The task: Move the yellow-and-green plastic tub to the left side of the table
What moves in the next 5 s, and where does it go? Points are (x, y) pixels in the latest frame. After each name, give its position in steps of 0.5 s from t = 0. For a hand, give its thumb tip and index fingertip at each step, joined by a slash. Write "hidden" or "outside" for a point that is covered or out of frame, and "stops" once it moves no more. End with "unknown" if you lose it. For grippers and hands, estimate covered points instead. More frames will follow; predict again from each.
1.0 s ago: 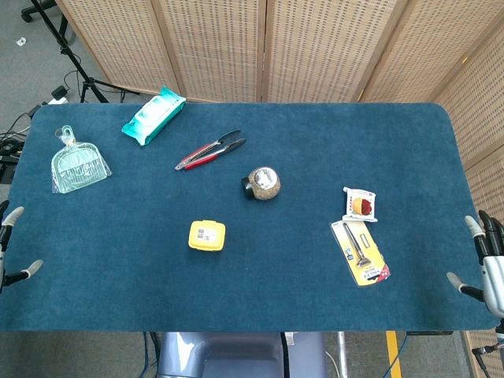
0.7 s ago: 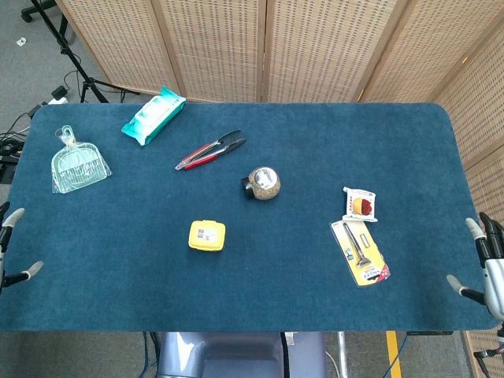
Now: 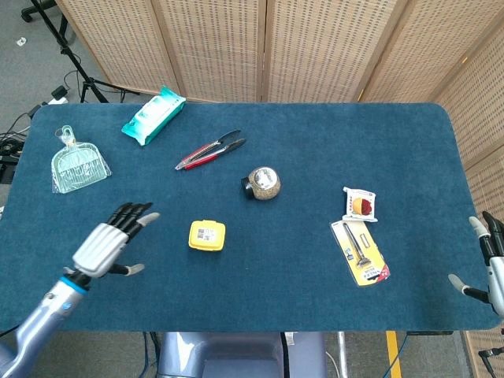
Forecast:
yellow-and-green plastic tub: (207, 236) (207, 236) (202, 242) (146, 233) (94, 242) (86, 245) (83, 244) (83, 243) (83, 244) (88, 247) (96, 245)
left robot hand: (143, 266)/(158, 214) (205, 268)/(222, 220) (213, 261)/(221, 233) (156, 251)/(165, 221) (103, 260)/(114, 232) (94, 262)/(111, 225) (68, 268)/(77, 217) (75, 265)/(78, 214) (80, 261)/(85, 227) (79, 260)/(83, 237) (80, 249)/(82, 221)
right robot hand: (450, 275)/(470, 217) (455, 272)/(479, 214) (458, 271)/(483, 213) (454, 273)/(477, 215) (451, 274)/(473, 216) (451, 273)/(474, 216) (450, 275)/(472, 217) (450, 275)/(473, 217) (450, 275)/(473, 217) (448, 276)/(470, 218) (447, 276)/(469, 218)

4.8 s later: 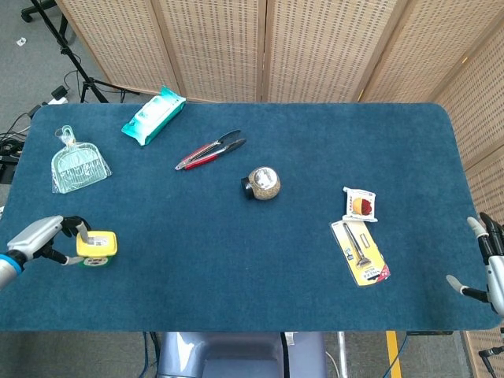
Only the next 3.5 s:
yellow-and-green plastic tub: (97, 248) (95, 241) (93, 239) (93, 239) (91, 240) (93, 243) (106, 258) (108, 266)
left robot hand: (83, 258)/(87, 240) (77, 234)/(76, 192) (64, 248)/(63, 195) (77, 262)/(75, 210) (83, 261)/(82, 218) (88, 260)/(89, 225) (94, 272)/(106, 238) (97, 275)/(111, 246)

